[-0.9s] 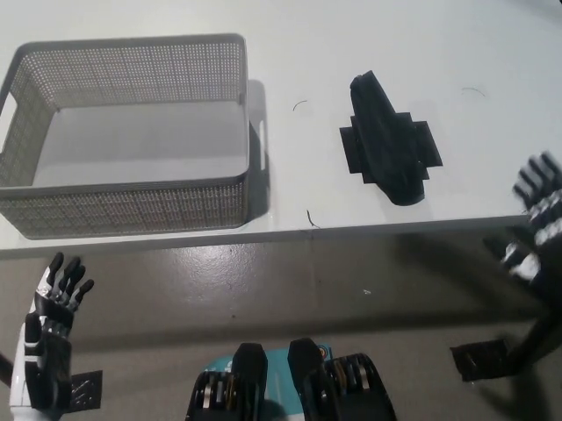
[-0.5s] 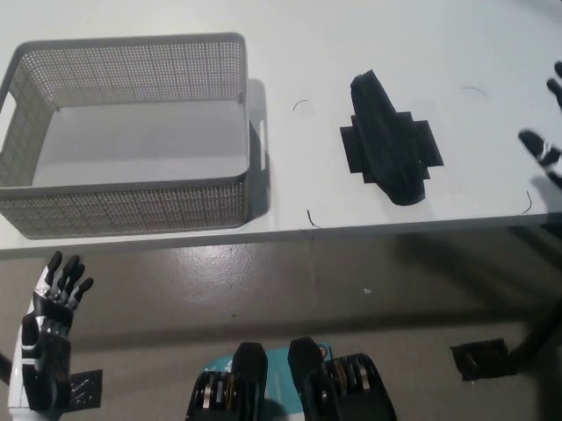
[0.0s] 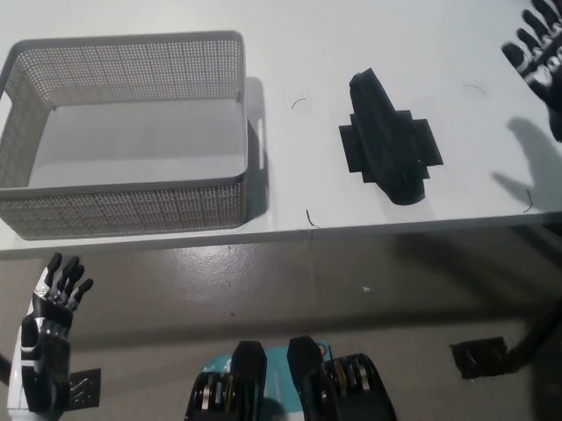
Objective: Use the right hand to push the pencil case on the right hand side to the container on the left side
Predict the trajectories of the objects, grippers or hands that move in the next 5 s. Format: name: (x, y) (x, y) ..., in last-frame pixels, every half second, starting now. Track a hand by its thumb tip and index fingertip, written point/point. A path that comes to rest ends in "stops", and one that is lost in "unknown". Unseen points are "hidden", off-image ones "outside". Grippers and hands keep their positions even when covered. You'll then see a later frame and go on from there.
black pencil case: (387, 139) (387, 139) (387, 139) (387, 139) (387, 139) (381, 140) (354, 144) (290, 158) (274, 163) (281, 163) (299, 163)
left robot hand: (29, 318)/(58, 254) (28, 320)/(59, 256) (27, 323)/(58, 257) (25, 324)/(59, 252) (18, 325)/(52, 246) (11, 325)/(47, 242) (5, 325)/(41, 240) (1, 323)/(36, 235) (0, 321)/(33, 231) stops
right robot hand: (505, 47)/(519, 32) (490, 31)/(465, 3) (457, 37)/(432, 11) (429, 82)/(406, 60) (422, 118)/(400, 97) (403, 126)/(383, 107) (374, 130)/(355, 108) (318, 141)/(297, 118) (282, 149)/(262, 127) (293, 145)/(273, 124) (346, 114)/(326, 90)

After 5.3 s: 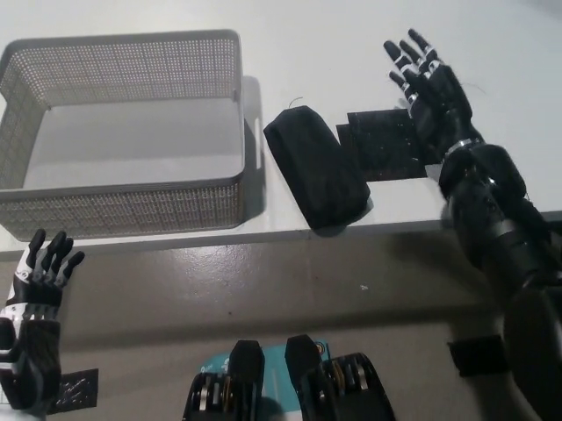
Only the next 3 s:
left robot hand: (4, 319)/(41, 231) (5, 318)/(43, 229) (5, 317)/(44, 228) (5, 312)/(43, 223) (4, 304)/(43, 215) stops
right robot hand: (407, 74)/(386, 44) (446, 59)/(428, 30) (490, 96)/(488, 67) (531, 203)/(536, 136) (500, 260)/(509, 195) (465, 268)/(475, 217) (461, 265)/(471, 216)

